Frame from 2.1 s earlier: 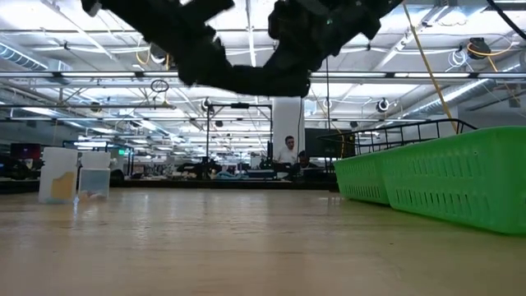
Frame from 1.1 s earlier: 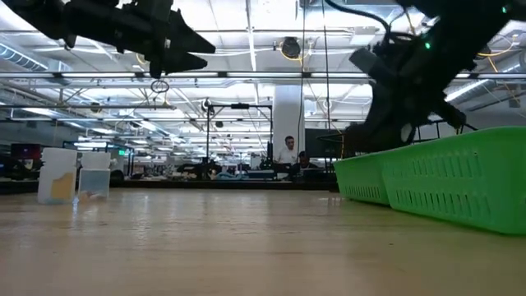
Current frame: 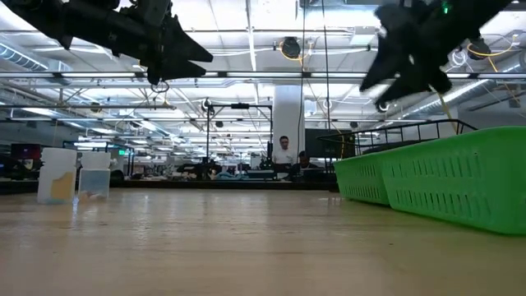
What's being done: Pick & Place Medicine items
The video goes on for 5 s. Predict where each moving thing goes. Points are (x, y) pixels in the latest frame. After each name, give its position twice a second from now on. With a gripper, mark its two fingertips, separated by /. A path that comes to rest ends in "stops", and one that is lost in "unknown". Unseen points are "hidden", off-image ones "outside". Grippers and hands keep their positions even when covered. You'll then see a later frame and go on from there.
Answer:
white bottle with orange label: (58, 176) (58, 176) (58, 176) (58, 176) (58, 176) (59, 176) (66, 176) (73, 176) (102, 176) (137, 175) (172, 175)
clear pill bottle with white cap: (95, 176) (95, 176) (95, 176) (95, 176) (95, 176) (95, 176) (96, 176) (97, 176) (100, 176) (103, 176) (106, 176)
robot's left gripper: (208, 71)/(213, 57) (208, 71)/(213, 57) (208, 75)/(216, 55) (127, 108)/(141, 97) (80, 95)/(96, 85) outside/(21, 135) (4, 194)/(32, 187) (53, 205)/(78, 201) (89, 198)/(112, 196) (121, 201)/(135, 201) (178, 200)/(191, 198)
robot's right gripper: (358, 101)/(372, 111) (376, 34)/(376, 40) (392, 37)/(391, 45) (410, 8)/(405, 21) (411, 4)/(405, 16) (409, 5)/(404, 17) (401, 10)/(397, 19) (397, 13)/(393, 21) (397, 14)/(393, 22) (397, 15)/(393, 23) outside/(394, 12)

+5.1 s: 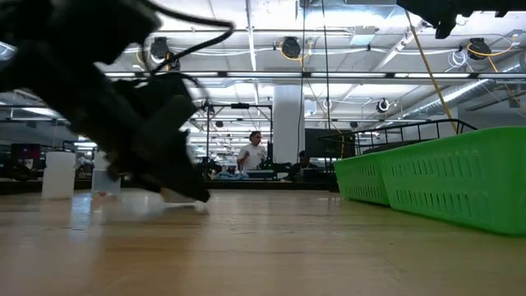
white bottle with orange label: (179, 175) (199, 177) (207, 178) (206, 178) (210, 178) (209, 178) (197, 178) (190, 178) (191, 178) (193, 178) (256, 113)
robot's left gripper: (200, 198)/(210, 196) (221, 200)/(230, 201) (209, 200)/(219, 200) (211, 197)/(219, 200) (228, 193)/(237, 191) (225, 184)/(236, 179) (201, 130)/(210, 120) (212, 73)/(221, 55) stops
robot's right gripper: outside/(394, 12) outside/(394, 12) outside/(393, 12) (360, 45)/(359, 54) (291, 113)/(289, 121) (241, 131)/(242, 139) (220, 123)/(223, 132) (202, 143)/(208, 149) (182, 167)/(191, 169) (190, 173)/(195, 172) (252, 111)/(250, 114)

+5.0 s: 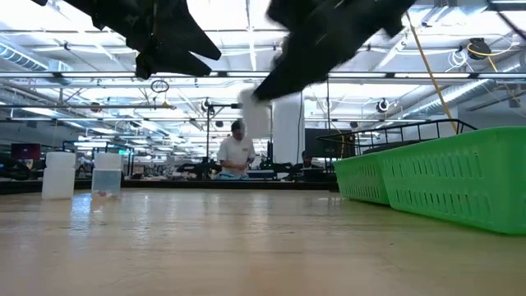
white bottle with orange label: (256, 113) (422, 81) (444, 132) (436, 146) hidden hidden hidden hidden hidden hidden hidden
white plastic bottle: (58, 175) (58, 175) (58, 175) (58, 175) (58, 175) (58, 175) (58, 175) (58, 175) (58, 175) (58, 175) (125, 99)
clear pill bottle with white cap: (107, 176) (107, 176) (107, 176) (107, 176) (107, 176) (107, 176) (107, 176) (107, 176) (107, 176) (107, 176) (118, 175)
robot's left gripper: (213, 72)/(221, 55) (213, 71)/(222, 55) (212, 72)/(222, 54) (212, 72)/(222, 54) (212, 72)/(222, 54) (169, 89)/(180, 73) (66, 139)/(87, 134) (49, 152)/(74, 151) (45, 162)/(71, 165) (49, 163)/(65, 165) (117, 96)/(131, 91)
robot's right gripper: (252, 111)/(250, 114) (419, 77)/(403, 85) (438, 128)/(418, 133) (431, 144)/(408, 148) (431, 127)/(395, 134) outside/(400, 13) (406, 31)/(385, 43) (398, 45)/(381, 54) stops

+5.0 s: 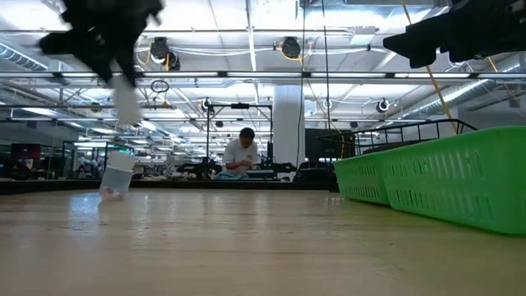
white plastic bottle: (125, 99) (178, 139) (231, 178) (231, 178) (231, 178) (231, 178) (231, 178) (231, 178) (231, 178) (237, 173) (336, 156)
robot's left gripper: (117, 96)/(131, 91) (219, 107)/(230, 101) (223, 166)/(235, 166) (237, 96)/(257, 86) (220, 5)/outside (202, 29)/(214, 8) stops
robot's right gripper: (398, 45)/(381, 54) (398, 45)/(381, 55) (398, 46)/(381, 55) (377, 60)/(369, 71) (300, 97)/(295, 103) (236, 155)/(236, 155) (228, 168)/(230, 168) (228, 168)/(229, 168) (230, 170)/(231, 170) (235, 164)/(235, 164) (347, 75)/(337, 83)

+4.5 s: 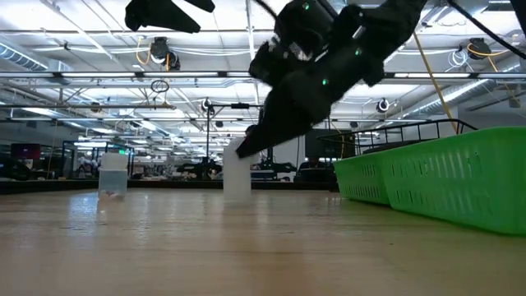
white plastic bottle: (237, 173) (336, 156) (435, 138) hidden hidden hidden hidden hidden hidden hidden hidden
robot's left gripper: (202, 30)/(215, 9) (202, 31)/(214, 10) (203, 36)/(217, 16) (204, 38)/(218, 17) (205, 38)/(218, 16) (206, 36)/(219, 14) (210, 46)/(224, 30) (210, 50)/(225, 35) stops
robot's right gripper: (235, 164)/(235, 164) (347, 75)/(337, 83) (458, 95)/(439, 102) (477, 162)/(453, 162) (483, 169)/(446, 167) (498, 110)/(461, 114) outside/(459, 3) outside outside/(463, 12) outside outside

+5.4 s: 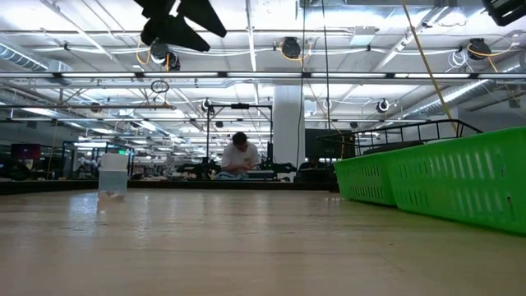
robot's left gripper: (211, 49)/(226, 33) (214, 48)/(228, 30) (214, 48)/(228, 30) (214, 48)/(228, 29) (216, 45)/(230, 26) (217, 44)/(230, 25) (234, 28)/(249, 5) (157, 71)/(174, 63) (101, 114)/(119, 102) (71, 202)/(91, 191) (99, 201)/(111, 203)
robot's right gripper: outside outside outside outside outside outside outside/(461, 21) outside/(449, 5) (456, 1)/(436, 16) outside/(437, 11) outside/(437, 10)

